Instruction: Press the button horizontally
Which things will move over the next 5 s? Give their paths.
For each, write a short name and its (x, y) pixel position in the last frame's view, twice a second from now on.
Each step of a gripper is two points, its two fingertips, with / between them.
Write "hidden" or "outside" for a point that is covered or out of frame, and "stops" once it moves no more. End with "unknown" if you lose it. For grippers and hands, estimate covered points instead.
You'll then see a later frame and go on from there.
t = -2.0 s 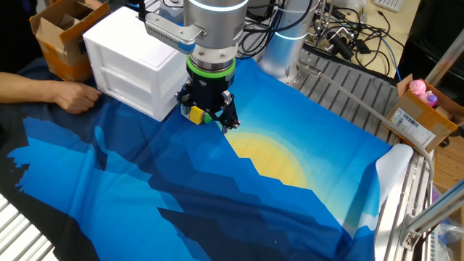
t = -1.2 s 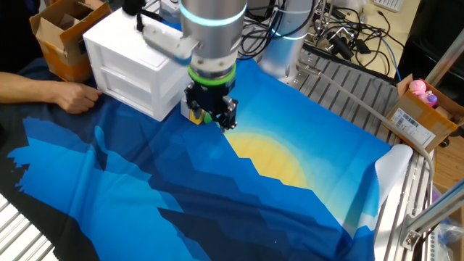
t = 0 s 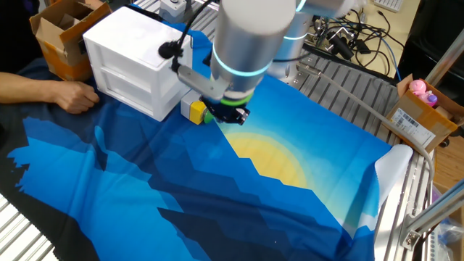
gripper: (221, 119)/(221, 119) (216, 121)/(216, 121) stops

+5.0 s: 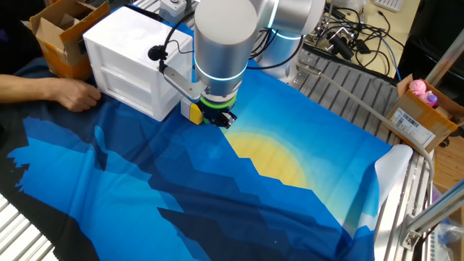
yellow and grey box with green button: (196, 108) (196, 108) (196, 108) (196, 108) (196, 108) (196, 108) (191, 104) (186, 101) (184, 99) stops
gripper: (214, 123)/(214, 123) (213, 123)/(213, 123) (213, 123)/(213, 123) (214, 123)/(214, 123) (218, 123)/(218, 123) (219, 122)/(219, 122) (209, 115)/(209, 115) (203, 112)/(203, 112) (203, 108)/(203, 108) stops

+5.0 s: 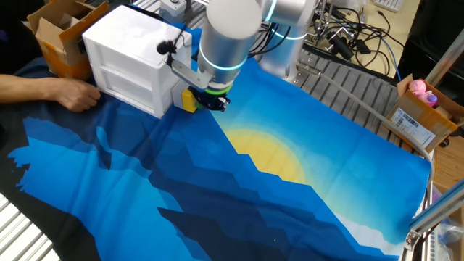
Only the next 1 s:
yellow and grey box with green button: (187, 96) (194, 93) (196, 93)

